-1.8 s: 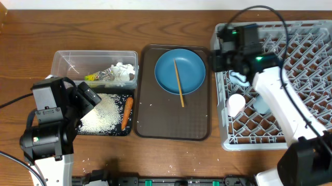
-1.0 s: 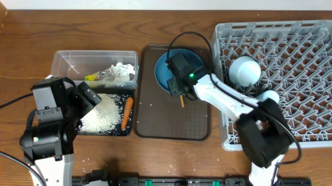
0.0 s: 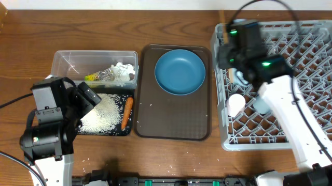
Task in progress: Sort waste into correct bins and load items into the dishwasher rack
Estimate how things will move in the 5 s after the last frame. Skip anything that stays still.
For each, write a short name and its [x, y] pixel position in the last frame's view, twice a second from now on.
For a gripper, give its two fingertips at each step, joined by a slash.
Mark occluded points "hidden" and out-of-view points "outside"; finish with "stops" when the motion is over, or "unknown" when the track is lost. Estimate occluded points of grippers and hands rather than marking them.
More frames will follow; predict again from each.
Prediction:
wooden chopstick: [226, 46] [236, 55] [228, 69] hidden hidden [226, 72] stops
dark blue plate: [180, 72] [180, 72] [180, 72] [180, 72] [182, 71] [183, 71] [206, 63] [241, 52] [277, 41] [276, 39] [270, 39]
right gripper: [226, 58]/[230, 58] [234, 60]/[239, 60] [225, 61]/[235, 60] [191, 72]/[202, 68] [177, 80]/[185, 76] [169, 86]/[174, 83] [192, 78]/[195, 75] [235, 60]/[238, 57] [278, 41]/[280, 40] [277, 41]/[279, 40] [271, 41]/[273, 39]

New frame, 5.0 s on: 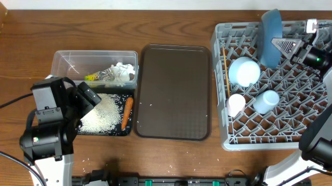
dark blue plate: [270, 39] [277, 42] [288, 61] [292, 72] [290, 74] stops
right gripper: [271, 41]/[273, 39] [282, 43]/[284, 41] outside outside [307, 53]/[310, 45] [290, 52]/[296, 48] [273, 52]/[282, 51] [259, 52]/[271, 53] [259, 55]/[272, 55] [272, 68]/[298, 68] [282, 85]/[322, 82]

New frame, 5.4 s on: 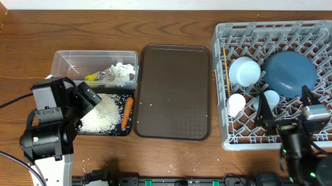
left gripper: [83, 89]/[96, 102] [83, 89]/[96, 102] [83, 89]/[96, 102] [83, 89]/[96, 102] [83, 89]/[96, 102] [83, 89]/[96, 102] [83, 89]/[96, 101] [84, 89]/[96, 92] [85, 89]/[96, 82] [86, 98]/[101, 89] [87, 107]/[108, 98]
right gripper: [261, 91]/[305, 86] [246, 96]/[283, 93] [240, 101]/[274, 98] [238, 105]/[269, 102] [240, 105]/[271, 103] [242, 105]/[273, 103] stops

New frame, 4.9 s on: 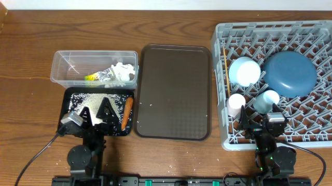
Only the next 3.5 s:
left gripper: [86, 107]/[106, 97] [94, 107]/[116, 101] [91, 105]/[119, 105] stops

